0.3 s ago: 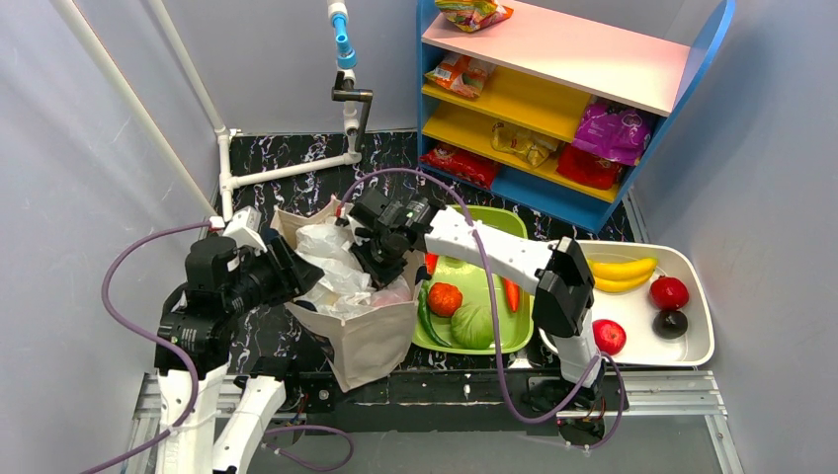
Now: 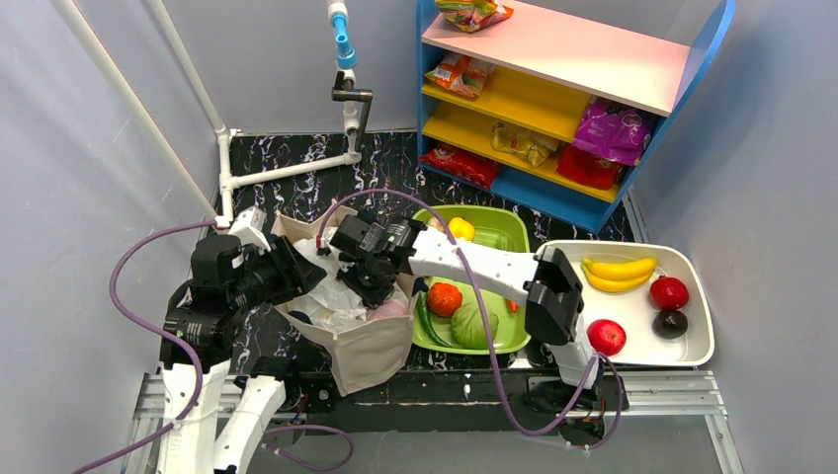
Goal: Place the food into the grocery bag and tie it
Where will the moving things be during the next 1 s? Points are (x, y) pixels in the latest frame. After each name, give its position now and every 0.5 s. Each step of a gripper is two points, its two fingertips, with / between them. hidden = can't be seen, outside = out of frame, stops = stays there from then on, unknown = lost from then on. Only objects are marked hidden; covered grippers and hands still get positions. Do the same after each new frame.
robot's left gripper: (308, 275)/(323, 271) (292, 284)/(316, 277) (274, 286)/(300, 277)
robot's right gripper: (368, 312)/(368, 312) (358, 302)/(363, 295) (359, 285)/(380, 263)

